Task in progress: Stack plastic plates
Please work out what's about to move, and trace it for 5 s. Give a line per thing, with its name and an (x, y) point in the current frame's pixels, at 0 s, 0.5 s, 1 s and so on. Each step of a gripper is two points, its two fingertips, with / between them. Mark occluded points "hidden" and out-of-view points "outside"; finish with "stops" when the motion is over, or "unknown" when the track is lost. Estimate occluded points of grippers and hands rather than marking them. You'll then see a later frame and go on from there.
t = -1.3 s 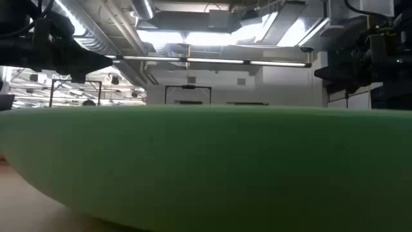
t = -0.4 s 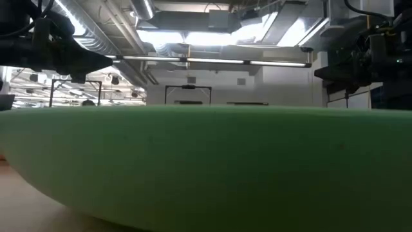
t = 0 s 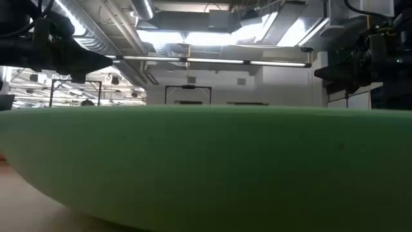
light green plate: (212, 168) (212, 168) (212, 168) (212, 168) (212, 168) (212, 168) (212, 168) (212, 168) (214, 164) (219, 118) (218, 72)
robot's left gripper: (111, 62)/(111, 62) (111, 62)/(111, 62) (112, 45)/(112, 44) (117, 48)/(117, 47) (119, 47)/(119, 46) (117, 46)/(117, 45) (116, 51)/(115, 50) stops
robot's right gripper: (310, 74)/(310, 75) (310, 70)/(310, 70) (310, 70)/(310, 70) (304, 65)/(304, 65) (269, 59)/(269, 59) (245, 53)/(245, 54) (259, 79)/(259, 87) (284, 132)/(286, 145) (273, 147)/(276, 155) (273, 151)/(273, 152) (249, 126)/(249, 126)

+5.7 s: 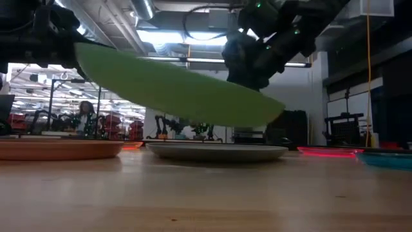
light green plate: (179, 88) (212, 101) (223, 128) (218, 137) (217, 139) stops
robot's right gripper: (213, 103)/(213, 104) (232, 99)/(232, 99) (239, 115)/(239, 116) (237, 128)/(237, 128) (236, 127)/(239, 129) (248, 102)/(252, 106) (277, 94)/(276, 100) (333, 88)/(327, 95) outside/(408, 85) outside outside

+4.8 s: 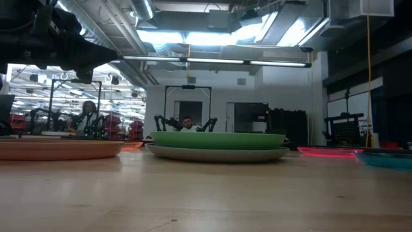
dark teal plate: hidden hidden hidden hidden hidden hidden hidden (270, 70) (251, 95) (232, 119) (220, 133)
robot's right gripper: outside outside outside outside outside outside (328, 125)/(328, 125) (255, 98)/(255, 98) (240, 103)/(240, 103) (240, 116)/(240, 116) (239, 121)/(243, 123)

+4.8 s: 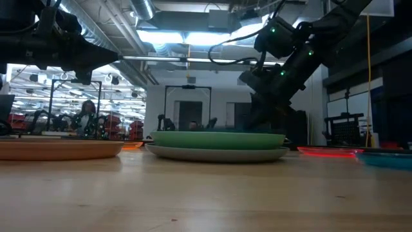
opaque salmon plate: (50, 150) (50, 150) (50, 150) (50, 150) (50, 150) (50, 150) (52, 150) (64, 145) (77, 117) (116, 96) (184, 88)
robot's left gripper: (118, 57)/(117, 57) (118, 53)/(118, 52) (117, 68)/(114, 61) (114, 101)/(113, 97) (104, 123)/(101, 122) (99, 138)/(96, 137) (94, 147)/(90, 147) (95, 146)/(95, 146) (93, 133)/(93, 133) (132, 97)/(132, 97) (179, 84)/(179, 84)
robot's right gripper: (241, 125)/(243, 126) (236, 99)/(240, 102) (219, 75)/(221, 79) (217, 88)/(219, 91) (217, 89)/(220, 91) (220, 93)/(222, 95) (220, 93)/(222, 95) (220, 93)/(222, 95) (220, 94)/(223, 96) (230, 85)/(232, 88) (238, 63)/(240, 68)

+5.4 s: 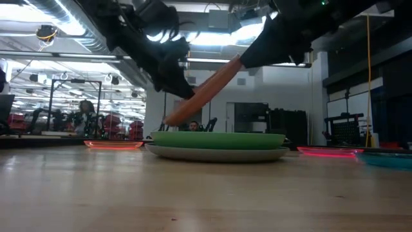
opaque salmon plate: (204, 91) (212, 108) (213, 118) (215, 132) hidden hidden hidden hidden hidden hidden hidden
translucent orange plate: (113, 144) (113, 144) (113, 144) (113, 144) (113, 144) (113, 144) (113, 144) (113, 144) (113, 144) (116, 145) (139, 131)
robot's left gripper: (193, 97)/(193, 97) (193, 105)/(193, 105) (192, 107)/(192, 106) (189, 106)/(191, 105) (164, 88)/(164, 87) (138, 103)/(138, 103) (127, 130)/(127, 132) (122, 134)/(122, 136) (120, 143)/(121, 146) (121, 145)/(121, 145) (141, 119)/(141, 119)
robot's right gripper: (237, 62)/(241, 65) (251, 63)/(255, 65) (257, 64)/(261, 65) (257, 66)/(261, 67) (254, 78)/(258, 79) (251, 83)/(255, 83) (251, 83)/(256, 83) (250, 93)/(255, 91) stops

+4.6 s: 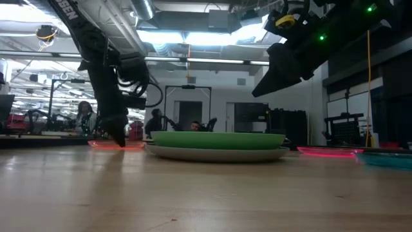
translucent orange plate: (117, 145) (145, 127) (173, 110) (200, 92) (205, 119) (209, 129) hidden hidden hidden hidden hidden
robot's left gripper: (123, 142)/(123, 143) (147, 113)/(147, 113) (172, 86)/(172, 86) (189, 69)/(189, 69) (197, 102)/(197, 102) (199, 103)/(198, 103) (192, 95)/(189, 93) (160, 70)/(156, 67) (157, 68)/(153, 64) stops
robot's right gripper: (250, 94)/(254, 92) (250, 94)/(254, 93) (250, 94)/(254, 93) (250, 94)/(254, 93) (248, 93)/(253, 91) (246, 90)/(251, 89) (246, 90)/(254, 89) (269, 102)/(276, 98) (290, 131)/(297, 127) (299, 146)/(305, 142) (302, 150)/(304, 148)

